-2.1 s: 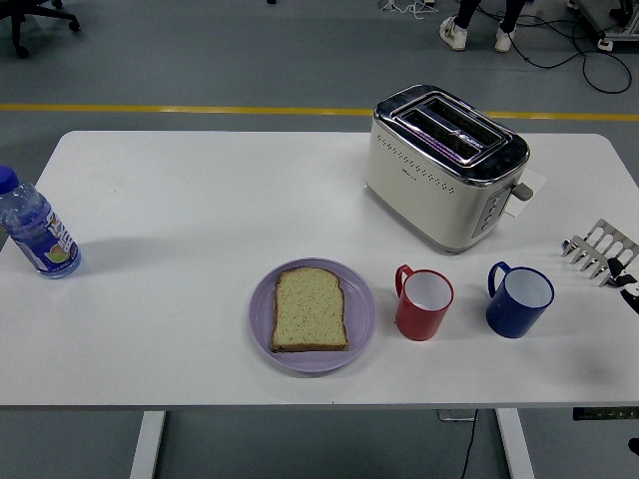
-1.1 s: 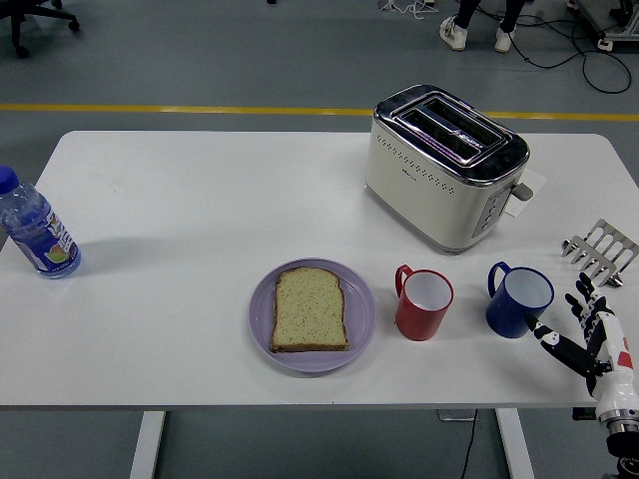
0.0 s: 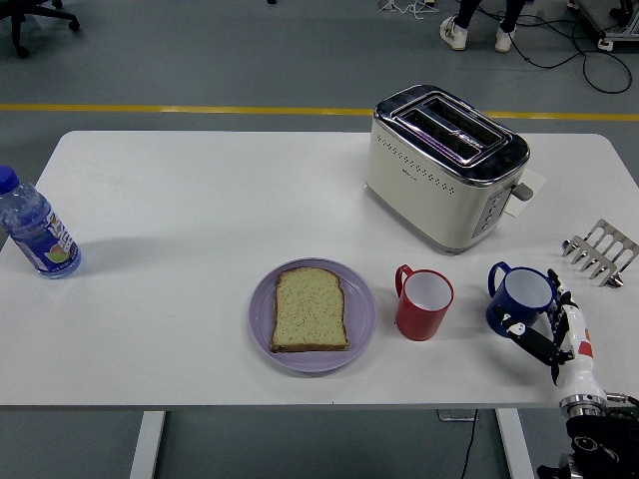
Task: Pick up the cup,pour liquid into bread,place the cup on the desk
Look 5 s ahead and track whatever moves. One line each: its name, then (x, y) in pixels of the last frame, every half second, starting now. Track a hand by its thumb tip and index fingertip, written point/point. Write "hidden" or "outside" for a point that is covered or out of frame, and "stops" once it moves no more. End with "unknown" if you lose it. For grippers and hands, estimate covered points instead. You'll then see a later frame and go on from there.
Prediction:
blue mug: (519, 301) (519, 301) (520, 301) (523, 299) (526, 297) (533, 294) (544, 284) (564, 242) (561, 211) (540, 203) (500, 186)
white and black robot hand: (494, 307)/(550, 270) (490, 302)/(547, 267) (488, 297)/(545, 264) (490, 294)/(550, 263) (495, 292)/(549, 263) (505, 288)/(550, 264) (517, 275)/(560, 256) (534, 237)/(579, 215) (527, 205)/(572, 181) (505, 201)/(554, 171) (466, 195)/(510, 154)

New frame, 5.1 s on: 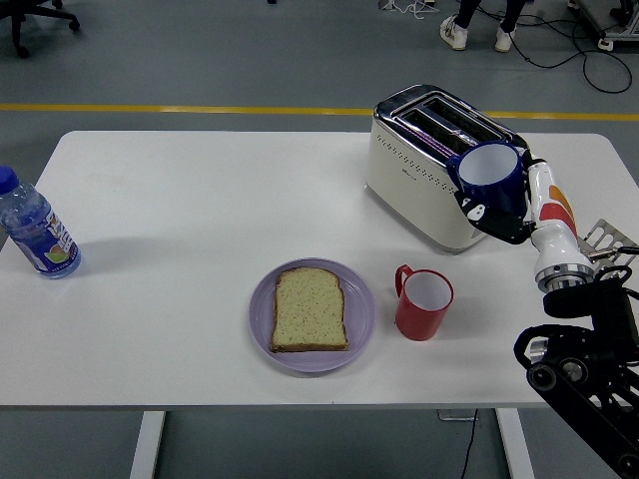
blue mug: (491, 183) (460, 161) (410, 176) (385, 195) (369, 199) (375, 195) (426, 155) (482, 144) (525, 178) (556, 216) (550, 255)
white and black robot hand: (457, 194)/(500, 151) (430, 182)/(462, 128) (392, 207)/(400, 142) (381, 222)/(362, 168) (371, 225)/(342, 176) (371, 223)/(350, 168) (400, 181)/(419, 121) (447, 161)/(495, 111) (491, 185)/(541, 149) (522, 218)/(572, 192) (519, 257)/(570, 230)

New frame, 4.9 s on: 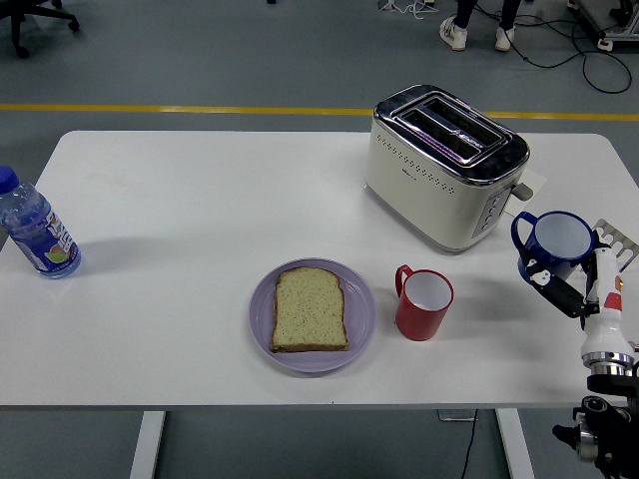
blue mug: (554, 247) (539, 273) (531, 286) (530, 292) (532, 297) stops
white and black robot hand: (523, 249)/(573, 224) (509, 276)/(558, 247) (502, 288)/(550, 259) (501, 294)/(547, 262) (503, 299)/(548, 262) (500, 297)/(547, 261) (502, 266)/(561, 213) (556, 258)/(598, 184) (636, 287)/(630, 188) (617, 267)/(594, 208) (610, 267)/(591, 212)

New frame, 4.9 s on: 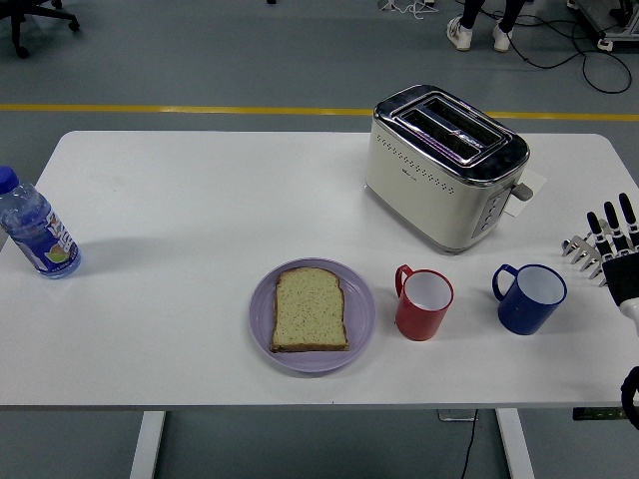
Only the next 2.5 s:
white and black robot hand: (609, 267)/(590, 213) (616, 267)/(596, 211) (624, 269)/(605, 212) (627, 272)/(608, 214) (629, 273)/(610, 215) (630, 277)/(610, 219)

